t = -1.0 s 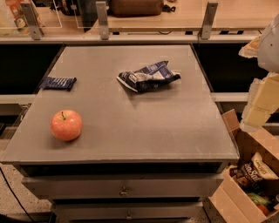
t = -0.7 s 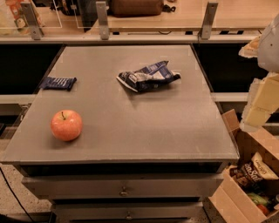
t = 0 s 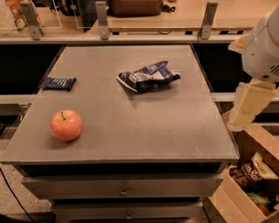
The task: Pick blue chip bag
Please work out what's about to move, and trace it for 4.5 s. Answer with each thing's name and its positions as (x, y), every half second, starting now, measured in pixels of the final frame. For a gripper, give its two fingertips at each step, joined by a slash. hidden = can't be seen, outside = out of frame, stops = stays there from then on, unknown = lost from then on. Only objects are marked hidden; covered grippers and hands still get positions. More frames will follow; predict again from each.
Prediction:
blue chip bag: (149, 78) (149, 78) (149, 78) (149, 78) (149, 78) (149, 78) (149, 78) (148, 75) (148, 76) (148, 72)
robot gripper: (234, 128)/(230, 47) (212, 116)/(209, 42) (196, 105)/(193, 37) (183, 93)/(178, 32) (173, 90)/(166, 32) (166, 91)/(158, 42) (158, 84)/(153, 55) (158, 77)/(156, 67) (158, 75)/(157, 67) (158, 70)/(157, 62)

